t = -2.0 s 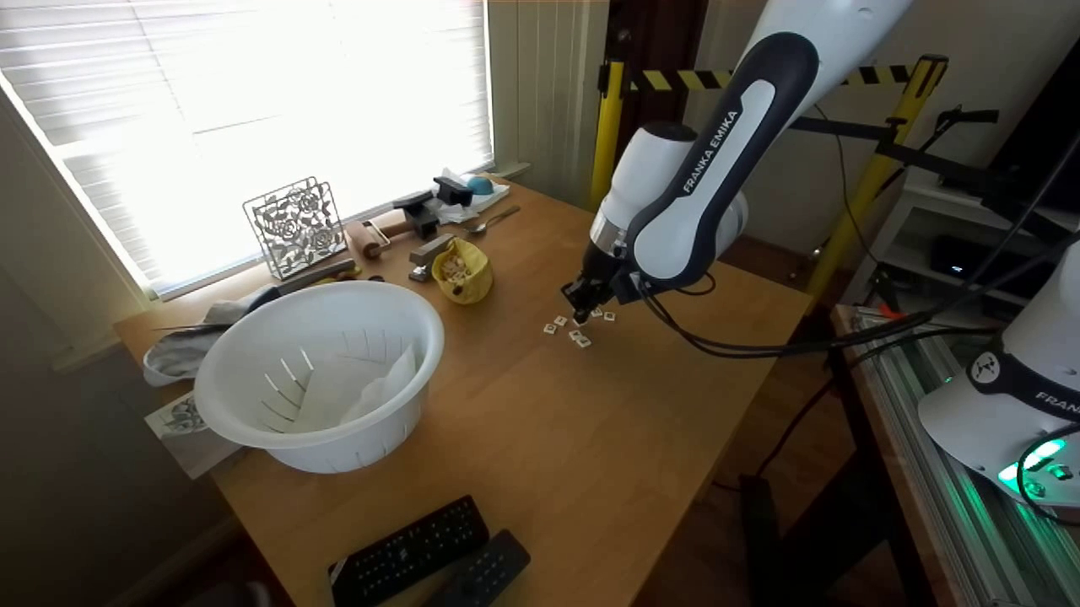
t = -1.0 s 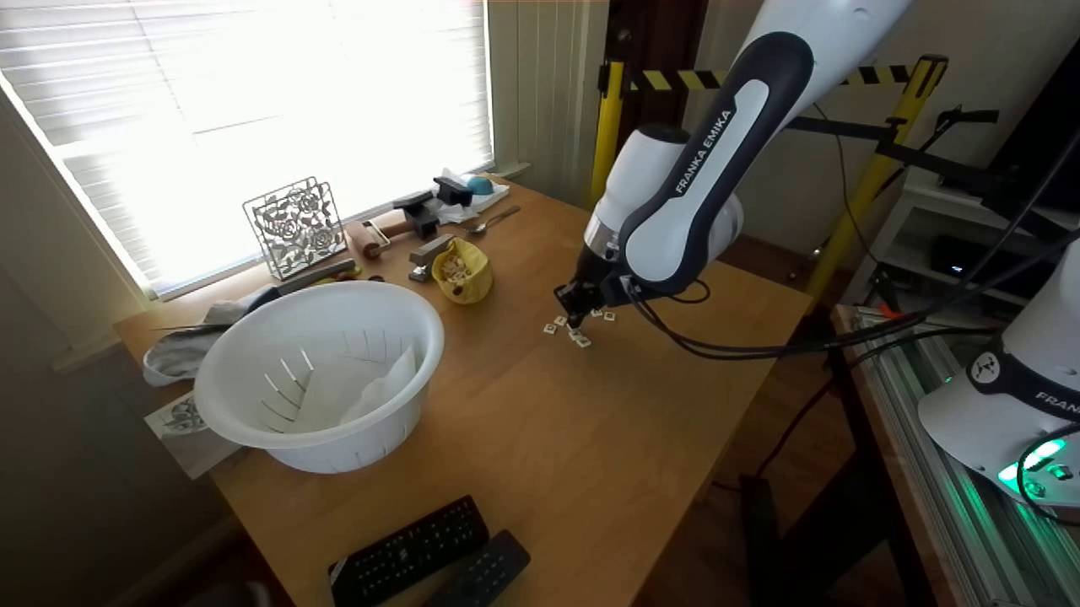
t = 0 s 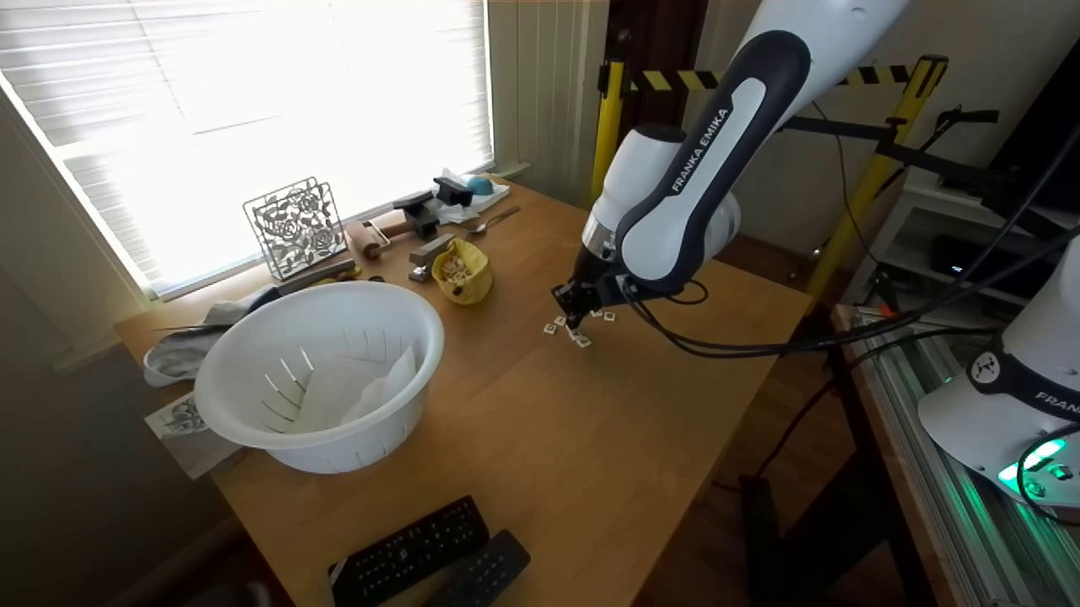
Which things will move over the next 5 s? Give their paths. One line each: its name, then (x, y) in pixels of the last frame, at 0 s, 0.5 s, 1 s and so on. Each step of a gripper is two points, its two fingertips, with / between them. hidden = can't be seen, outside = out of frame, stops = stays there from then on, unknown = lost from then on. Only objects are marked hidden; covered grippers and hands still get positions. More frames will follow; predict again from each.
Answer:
small white letter tile: (560, 320) (560, 320) (560, 320) (560, 320) (560, 320) (563, 314) (575, 300) (575, 300) (575, 300) hidden hidden
gripper: (571, 326)/(571, 326) (571, 326)/(570, 326) (566, 319)/(566, 319) (560, 315)/(560, 315) (558, 319)/(557, 319) (562, 315)/(561, 315) (573, 300)/(573, 300) (561, 290)/(561, 290) (553, 307)/(552, 307) (555, 325)/(555, 325) (558, 330)/(558, 330)

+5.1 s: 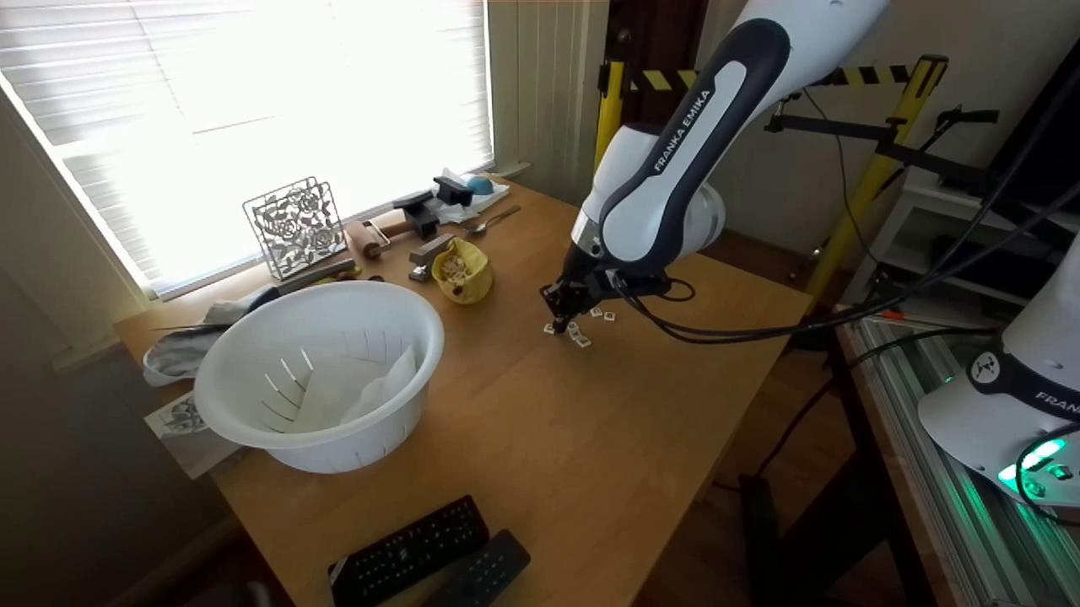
small white letter tile: (550, 329) (550, 329) (548, 327) (554, 318) (560, 309) (570, 295) (570, 295) (570, 295) hidden (570, 295) (570, 295)
gripper: (558, 330)/(558, 330) (553, 329)/(553, 329) (548, 325)/(548, 325) (551, 327)/(550, 327) (561, 309)/(560, 309) (571, 296)/(571, 296) (567, 290)/(567, 290) (565, 299)/(565, 299) (570, 304)/(567, 307) (581, 295)/(573, 313) (586, 280)/(585, 310)

